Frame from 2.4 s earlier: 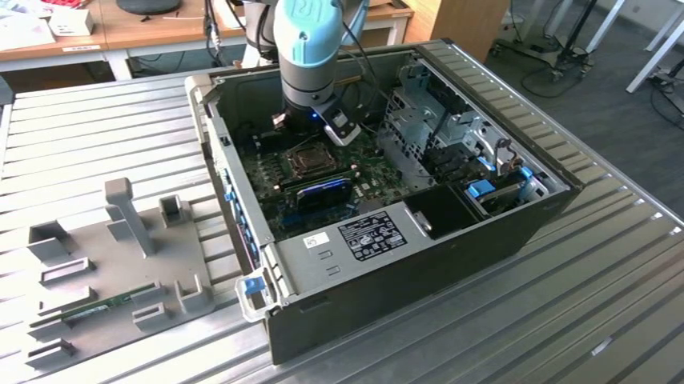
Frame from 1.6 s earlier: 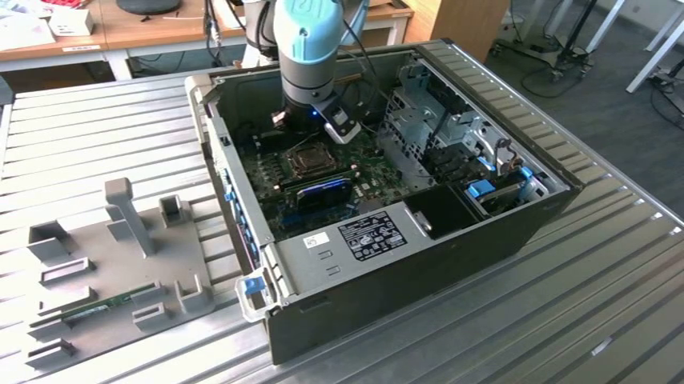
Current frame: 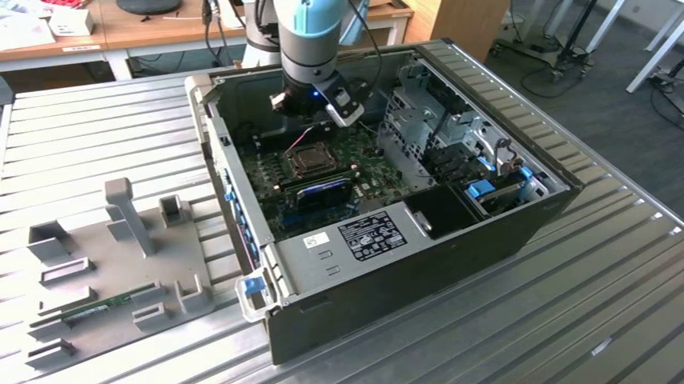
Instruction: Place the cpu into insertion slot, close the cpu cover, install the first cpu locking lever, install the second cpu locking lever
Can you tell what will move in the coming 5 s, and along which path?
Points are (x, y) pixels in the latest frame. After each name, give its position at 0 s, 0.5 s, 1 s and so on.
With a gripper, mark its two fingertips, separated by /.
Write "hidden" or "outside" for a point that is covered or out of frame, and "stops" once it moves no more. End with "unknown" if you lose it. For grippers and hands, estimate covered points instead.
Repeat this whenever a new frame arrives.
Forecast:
gripper: (308, 118)/(308, 118) (309, 115)/(309, 115) (310, 118)/(310, 118) (312, 121)/(311, 121) (313, 123)/(313, 123) (315, 128)/(315, 128) (315, 129)/(315, 129) (316, 131)/(316, 131) (317, 133)/(317, 133) (316, 133)/(316, 133) (310, 136)/(310, 136)

